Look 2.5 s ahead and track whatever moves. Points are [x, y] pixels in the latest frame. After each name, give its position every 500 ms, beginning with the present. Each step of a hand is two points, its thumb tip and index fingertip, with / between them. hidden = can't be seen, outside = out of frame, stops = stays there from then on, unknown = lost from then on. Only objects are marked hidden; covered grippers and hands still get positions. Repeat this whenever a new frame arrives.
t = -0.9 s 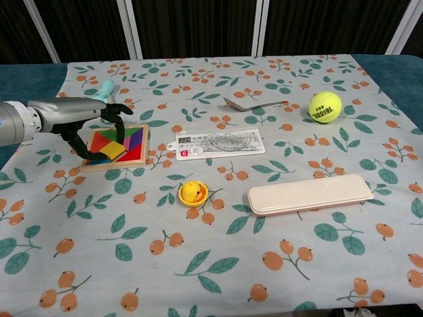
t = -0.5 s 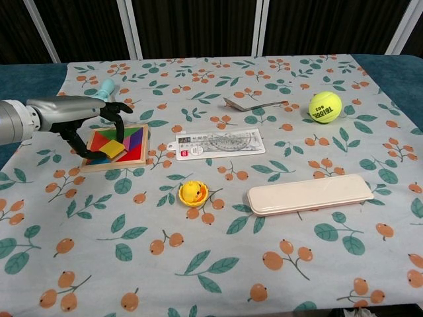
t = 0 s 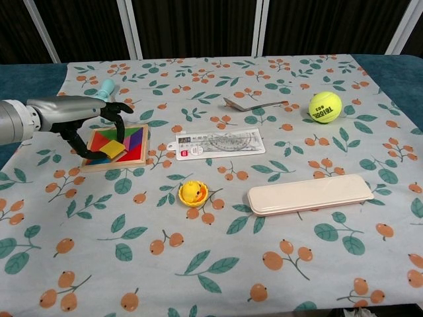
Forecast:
robot hand: [106, 155]/[120, 142] [107, 157]/[122, 143] [108, 157]/[123, 145] [102, 152]/[119, 133] [72, 118]/[98, 74] [54, 97]/[85, 38]

